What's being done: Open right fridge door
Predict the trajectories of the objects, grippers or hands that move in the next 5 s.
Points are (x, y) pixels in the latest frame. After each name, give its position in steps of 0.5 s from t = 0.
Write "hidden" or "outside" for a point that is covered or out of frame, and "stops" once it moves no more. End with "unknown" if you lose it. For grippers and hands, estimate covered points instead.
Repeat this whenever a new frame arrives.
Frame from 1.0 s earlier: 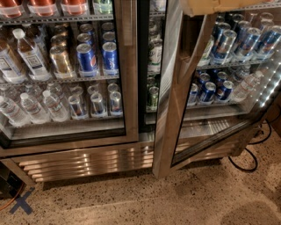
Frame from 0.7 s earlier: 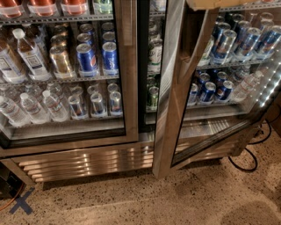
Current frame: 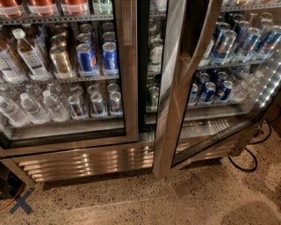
glass fridge door with steel frame: (216, 78) (216, 78) (216, 78) (217, 79) (219, 80) (219, 80) (220, 81) (221, 81) (223, 83) stops

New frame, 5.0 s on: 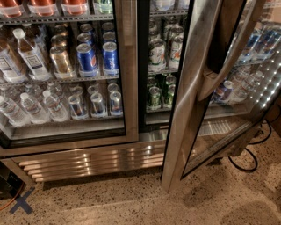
glass fridge door with steel frame: (224, 84) (225, 85) (223, 83) (222, 82) (224, 84) (231, 89) (236, 93) (239, 96) (243, 100) (250, 120) (262, 156)

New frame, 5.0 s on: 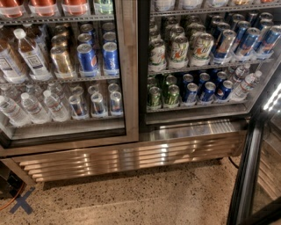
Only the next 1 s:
glass fridge door with steel frame: (262, 156) (268, 147) (271, 132)

